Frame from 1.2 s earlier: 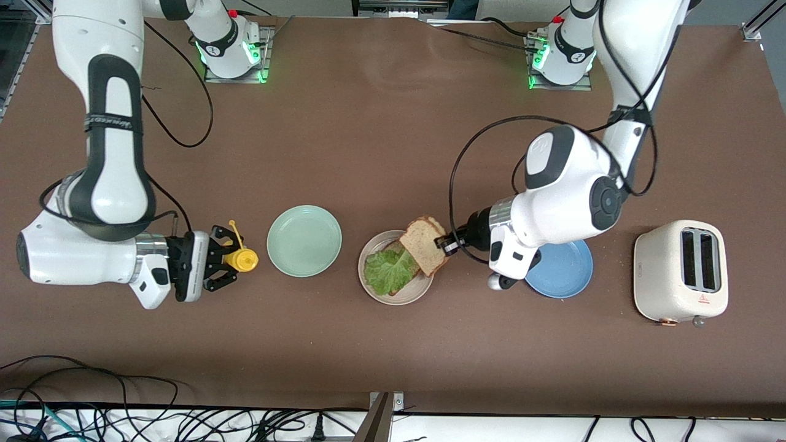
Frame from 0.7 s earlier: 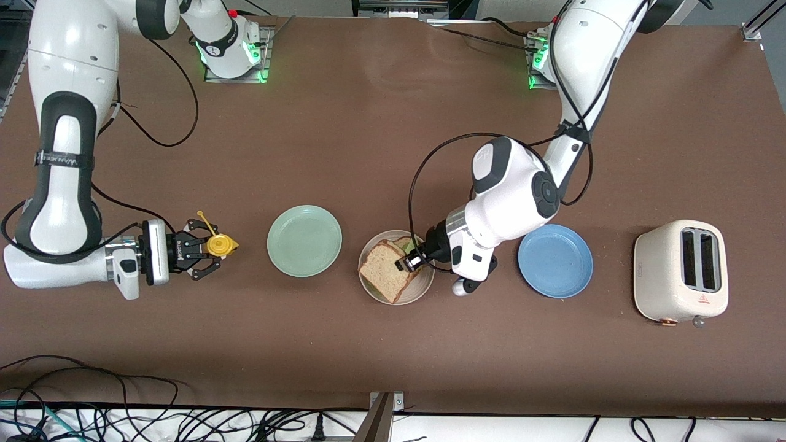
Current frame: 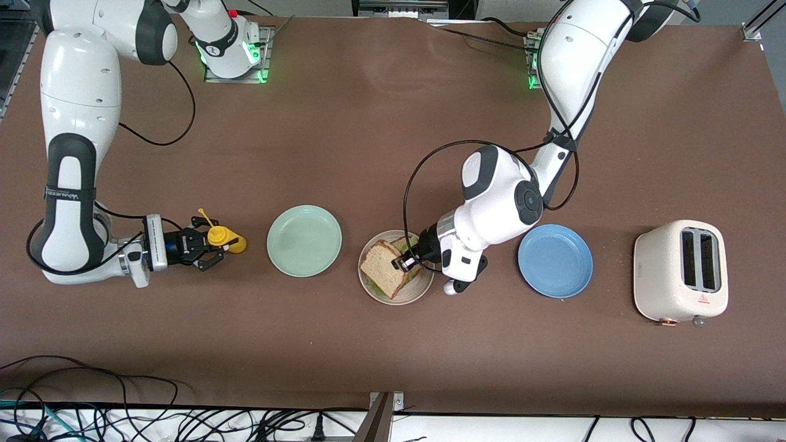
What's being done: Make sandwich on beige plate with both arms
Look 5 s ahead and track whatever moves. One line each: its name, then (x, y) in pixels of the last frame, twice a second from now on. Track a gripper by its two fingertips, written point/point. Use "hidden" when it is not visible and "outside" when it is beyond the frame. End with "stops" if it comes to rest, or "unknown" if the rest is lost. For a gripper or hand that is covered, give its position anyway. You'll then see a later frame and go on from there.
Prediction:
robot's left gripper: (393, 264)/(395, 263) (393, 264)/(395, 262) (394, 263)/(397, 261) (391, 266)/(401, 258) (394, 265)/(412, 251) (413, 270)/(433, 254) (439, 269)/(466, 253) (525, 251)/(559, 234) (609, 231)/(653, 221) (661, 223)/(708, 221) (665, 217)/(713, 216)
robot's right gripper: (240, 239)/(239, 235) (244, 238)/(244, 234) (248, 239)/(247, 234) (245, 251)/(242, 227) (201, 263)/(199, 228) (151, 271)/(154, 235) (135, 261)/(149, 227) (135, 236)/(167, 207) (130, 200)/(173, 188) (86, 162)/(132, 164) (79, 161)/(124, 165)

